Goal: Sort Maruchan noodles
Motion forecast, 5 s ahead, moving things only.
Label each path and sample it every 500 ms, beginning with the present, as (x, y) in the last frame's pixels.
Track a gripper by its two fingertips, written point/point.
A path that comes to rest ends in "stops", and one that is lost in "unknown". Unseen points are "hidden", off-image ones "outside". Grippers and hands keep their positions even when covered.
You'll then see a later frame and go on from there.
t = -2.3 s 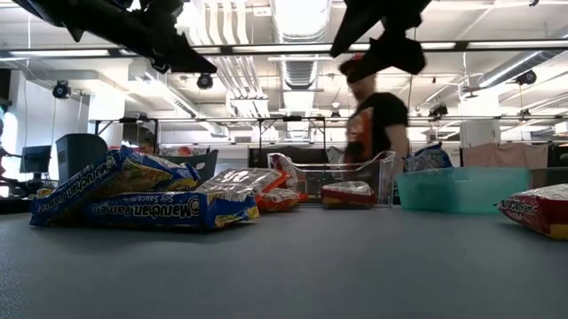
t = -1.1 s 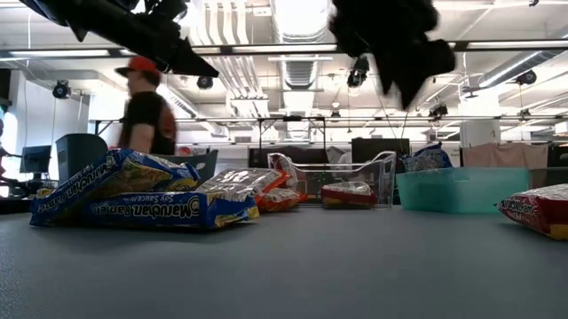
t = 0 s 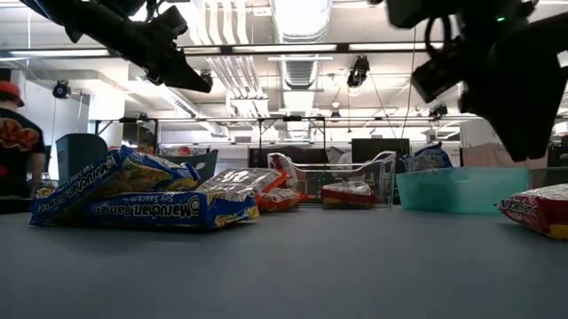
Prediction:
dark red roast beef ramen packet: (561, 211) (558, 204) (555, 196) (547, 200) (536, 208) (534, 207) (518, 208) (498, 209) (477, 210) (466, 210) (457, 205)
robot's left gripper: (209, 92)/(209, 92) (209, 92)/(209, 92) (208, 94)/(208, 94) (218, 76)/(218, 76) (227, 54)/(227, 54) (266, 45)/(266, 45) (290, 72)/(290, 72) (285, 61)/(285, 61) (364, 101)/(364, 101) (432, 175)/(432, 175) (396, 198)/(396, 198)
robot's right gripper: (541, 159)/(526, 162) (554, 185)/(548, 191) (551, 201)/(545, 209) (540, 207)/(540, 208) (444, 152)/(444, 152) (564, 156)/(564, 156) outside outside (551, 163)/(551, 163) (535, 201)/(535, 201) (531, 210)/(531, 211)

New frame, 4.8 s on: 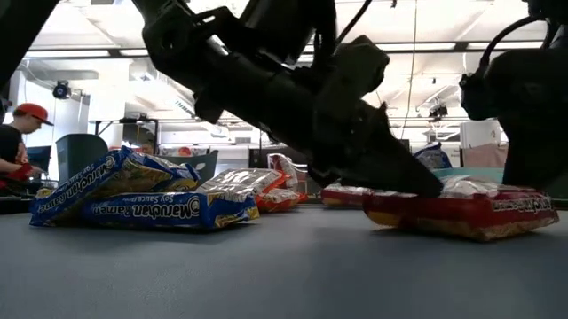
dark red roast beef ramen packet: (461, 210) (452, 197) (452, 196) (454, 198) (450, 197) (427, 160) (378, 105) (342, 102) (324, 131) (316, 159) (311, 171)
robot's left gripper: (433, 185)/(433, 185) (376, 210)/(376, 210) (365, 220)/(365, 220) (367, 224)/(367, 224) (368, 223)/(368, 223) (351, 160)/(351, 160) (285, 35)/(285, 35) (226, 18)/(226, 18) (214, 24)/(214, 24) stops
robot's right gripper: (512, 207)/(512, 207) (539, 182)/(540, 184) (504, 159)/(519, 180) (478, 179)/(501, 212) (451, 186)/(465, 209) (445, 151)/(447, 156) (385, 81)/(387, 86) (347, 72)/(349, 74) (326, 109)/(329, 110) (317, 140)/(320, 140) (311, 151)/(318, 151)

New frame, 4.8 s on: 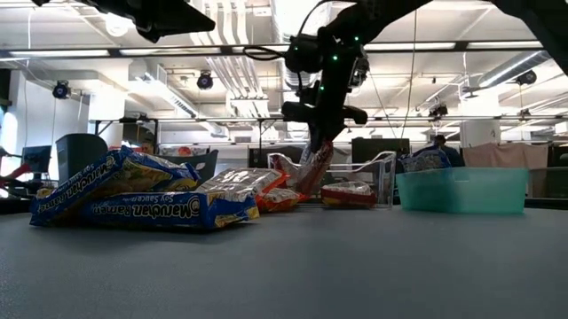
dark red roast beef ramen packet: (313, 168) (307, 175) (306, 175) (321, 177) (318, 177) (302, 175) (302, 175) (322, 178) stops
robot's left gripper: (214, 27)/(214, 27) (214, 26)/(214, 26) (214, 26)/(214, 26) (212, 32)/(212, 32) (212, 32)/(212, 32) (212, 32)/(212, 32) (213, 32)/(213, 32) (213, 32)/(213, 32) (231, 13)/(231, 13) (284, 55)/(291, 51) (318, 124)/(329, 123)
robot's right gripper: (315, 151)/(319, 151) (296, 147)/(305, 148) (276, 134)/(286, 137) (337, 130)/(338, 130) (353, 153)/(353, 153) (297, 142)/(297, 142) (288, 153)/(288, 153) (280, 133)/(280, 133) (316, 93)/(316, 93) (348, 75)/(348, 75) (358, 53)/(358, 53)

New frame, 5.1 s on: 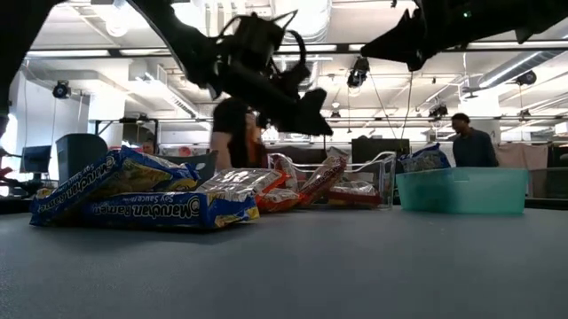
dark red roast beef ramen packet: (321, 180) (321, 181) (320, 182) (318, 183) (320, 183) (320, 183) (320, 183) (321, 180) (326, 171) (325, 165) (302, 169)
robot's left gripper: (319, 132)/(330, 131) (347, 140)/(360, 141) (336, 154)/(347, 159) (335, 161)/(336, 162) (336, 140)/(336, 140) (344, 142)/(349, 141) (333, 157)/(348, 159) (324, 162)/(333, 165) (332, 163)/(332, 163) (329, 133)/(329, 133) (290, 151)/(290, 151)
robot's right gripper: (359, 52)/(359, 52) (363, 69)/(363, 69) stops

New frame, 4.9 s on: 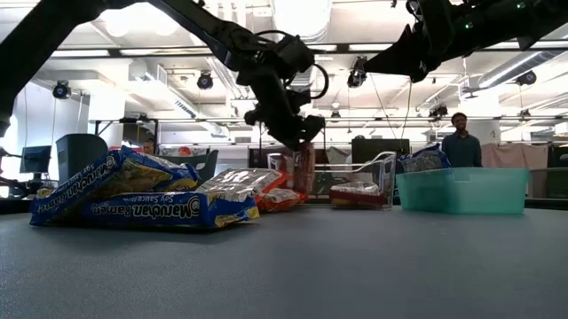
dark red roast beef ramen packet: (304, 167) (294, 175) stops
robot's left gripper: (294, 149)/(294, 149) (276, 160)/(277, 160) (275, 155)/(279, 157) (270, 147)/(276, 150) (270, 126)/(275, 129) (243, 58)/(247, 58) (212, 69)/(213, 67) (215, 80)/(216, 78) (200, 76)/(197, 69) (141, 106)/(107, 94) (116, 145)/(84, 148)
robot's right gripper: (362, 68)/(362, 68) (362, 68)/(362, 68) (362, 68)/(362, 68) (363, 69)/(363, 69) (363, 72)/(363, 72) (364, 69)/(364, 70) (350, 65)/(350, 65) (386, 112)/(386, 112) (369, 102)/(369, 103) (348, 41)/(348, 41) (340, 69)/(340, 69)

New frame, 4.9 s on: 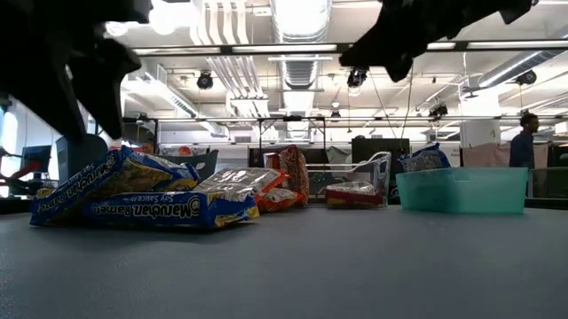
blue soy sauce ramen packet: (112, 184) (130, 186) (134, 186) (137, 171) (156, 149) (147, 166) (130, 195) (118, 181) (126, 180) (139, 188) (160, 174)
blue soy sauce ramen packet: (169, 210) (177, 206) (178, 207) (185, 212) (185, 209) (186, 211) (186, 214) (188, 209) (190, 208) (191, 211) (192, 213)
robot's left gripper: (117, 136)/(82, 138) (128, 169)/(109, 182) (134, 169)/(125, 179) (142, 136)/(142, 136) (178, 73)/(178, 73) (184, 76)/(184, 76) (122, 104)/(122, 104) (74, 181)/(74, 181) (74, 200)/(74, 200) (82, 197)/(82, 197) (85, 172)/(85, 172)
robot's right gripper: (340, 62)/(340, 62) (339, 76)/(339, 76) (340, 77)/(340, 77) (337, 69)/(337, 69) (323, 45)/(322, 52) (242, 100)/(245, 104) (243, 153)/(243, 152) (261, 127)/(281, 164) (203, 114)/(229, 164) (168, 132)/(199, 170) (182, 146)/(195, 161)

